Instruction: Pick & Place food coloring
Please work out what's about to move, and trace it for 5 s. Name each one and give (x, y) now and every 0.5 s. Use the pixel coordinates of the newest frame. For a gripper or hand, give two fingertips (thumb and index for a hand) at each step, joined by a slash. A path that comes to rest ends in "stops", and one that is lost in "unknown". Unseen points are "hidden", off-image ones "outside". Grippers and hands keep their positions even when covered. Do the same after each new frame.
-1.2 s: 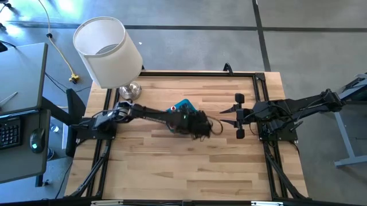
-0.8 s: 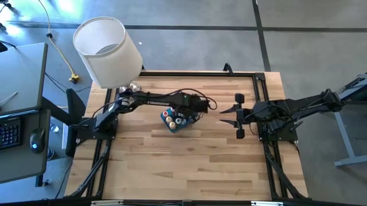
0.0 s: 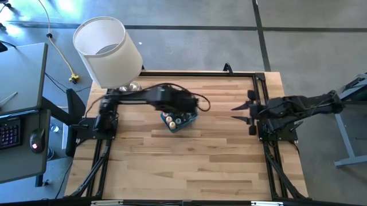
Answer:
robot's left gripper: (178, 100)/(181, 105) (150, 98)/(153, 104) (146, 115)/(147, 121) (145, 118)/(145, 124) stops
robot's right gripper: (231, 116)/(231, 110) (241, 121)/(240, 115) (235, 127)/(234, 121) (239, 130)/(238, 124) (238, 134)/(236, 129) (230, 133)/(229, 128) stops

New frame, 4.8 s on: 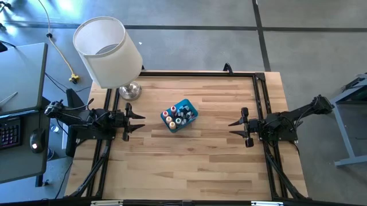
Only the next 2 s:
gloved human hand: outside (8, 156)/(15, 148) (19, 141)/(28, 131) (21, 141)/(29, 132) (22, 141)/(30, 132)

